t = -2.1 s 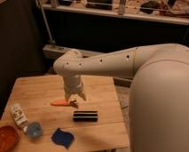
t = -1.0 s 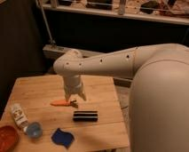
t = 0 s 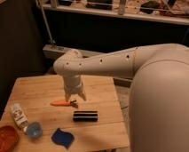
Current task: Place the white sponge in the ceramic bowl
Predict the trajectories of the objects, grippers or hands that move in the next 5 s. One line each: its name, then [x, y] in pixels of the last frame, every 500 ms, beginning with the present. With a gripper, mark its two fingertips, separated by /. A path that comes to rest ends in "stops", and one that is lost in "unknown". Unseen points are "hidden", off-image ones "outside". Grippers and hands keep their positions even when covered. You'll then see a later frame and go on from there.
robot gripper: [67, 101]/[85, 100] [67, 101]/[85, 100] [66, 102]/[84, 100] [59, 107]/[78, 100] [53, 118]/[71, 105] [56, 126]/[73, 109] [55, 128]/[69, 112] [53, 131]/[68, 115] [53, 132]/[67, 115] [51, 141]/[63, 123] [54, 149]/[64, 130]

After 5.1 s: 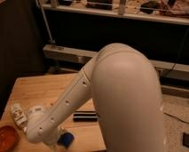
blue wavy sponge: [63, 138] [63, 138] [63, 138] [62, 137] [59, 133] [50, 124] [36, 113] [19, 111] [6, 123] [3, 130] [2, 136]
robot gripper: [55, 150]/[65, 131] [56, 150]/[66, 132] [59, 149]/[67, 132] [58, 146]/[64, 132] [55, 142]/[61, 128] [44, 131]/[51, 118] [28, 119]/[36, 106] [9, 118]/[18, 103] [1, 129]/[6, 115] [0, 135]/[2, 122] [0, 141]/[1, 128]

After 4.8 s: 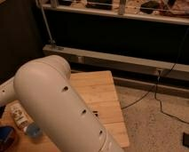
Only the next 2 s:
blue wavy sponge: [2, 133] [2, 140] [3, 140] [4, 139] [3, 134]
red-brown ceramic bowl: [5, 139] [5, 139] [4, 139] [3, 139] [2, 135]
robot gripper: [0, 138]/[1, 126] [0, 145]/[1, 132] [0, 146]/[2, 132] [0, 148]/[5, 130] [0, 141]/[1, 124]

